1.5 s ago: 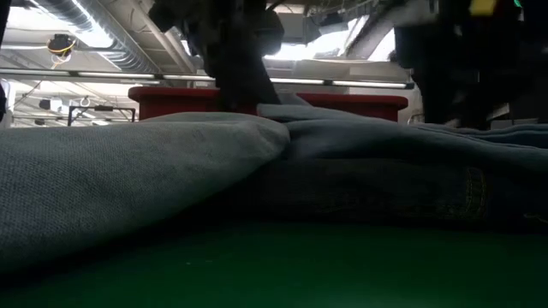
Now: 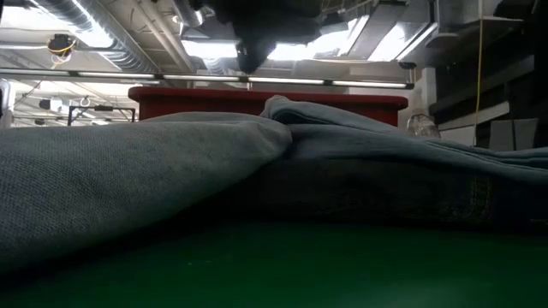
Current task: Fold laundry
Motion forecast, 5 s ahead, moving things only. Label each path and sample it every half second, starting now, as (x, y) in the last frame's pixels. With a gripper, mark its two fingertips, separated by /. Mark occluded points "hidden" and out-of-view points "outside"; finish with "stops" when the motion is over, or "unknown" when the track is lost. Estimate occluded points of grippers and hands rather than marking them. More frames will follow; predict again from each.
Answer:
left gripper: (243, 73)/(252, 73) (287, 130)/(363, 117) (287, 163)/(349, 159) (278, 139)/(347, 137) (269, 115)/(345, 115) (263, 133)/(333, 135) (261, 149)/(327, 152) (262, 148)/(330, 149) stops
right gripper: outside outside outside outside (465, 133)/(485, 139) (475, 149)/(500, 154) (507, 157)/(530, 161) outside outside outside outside

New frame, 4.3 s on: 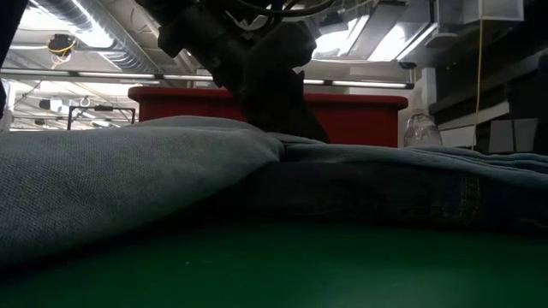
left gripper: (264, 147)/(332, 148) (264, 147)/(333, 148) (264, 147)/(333, 148) (264, 147)/(334, 148) (264, 147)/(334, 147) (264, 147)/(333, 146) (264, 147)/(333, 146) (264, 147)/(333, 146) (264, 147)/(333, 146) (262, 138)/(332, 137) (259, 115)/(330, 115)

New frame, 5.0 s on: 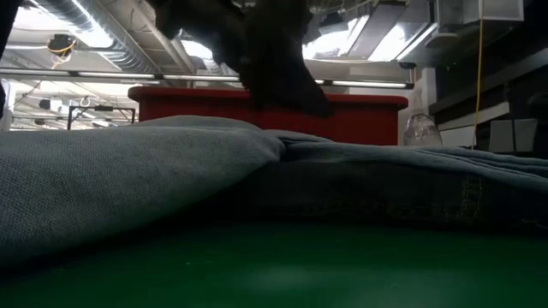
light blue jeans: (204, 175) (185, 170) (167, 166) (154, 161) (147, 163) (145, 166) stops
left gripper: (259, 115)/(330, 115) (210, 73)/(273, 76) (162, 30)/(216, 38) outside (103, 6)/(144, 4) (104, 6)/(145, 5) (119, 19)/(153, 19) (145, 41)/(166, 41) (170, 62)/(178, 62) (148, 96)/(155, 94) (140, 110)/(146, 106)
right gripper: outside outside (276, 27)/(281, 38) (234, 29)/(239, 39) (189, 71)/(196, 78) (177, 101)/(186, 106) (174, 100)/(184, 105) (172, 95)/(182, 100) (170, 91)/(180, 96) (183, 83)/(209, 99) (205, 80)/(243, 103)

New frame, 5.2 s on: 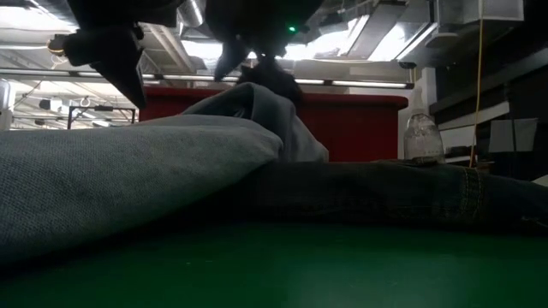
light blue jeans: (142, 169) (142, 169) (152, 192) (244, 166) (274, 154) stops
left gripper: (140, 110)/(146, 106) (107, 154)/(128, 152) (110, 155)/(135, 154) outside outside outside outside outside outside outside outside
right gripper: (217, 80)/(257, 104) (272, 103)/(293, 113) (344, 155)/(381, 158) outside outside outside outside outside outside outside outside

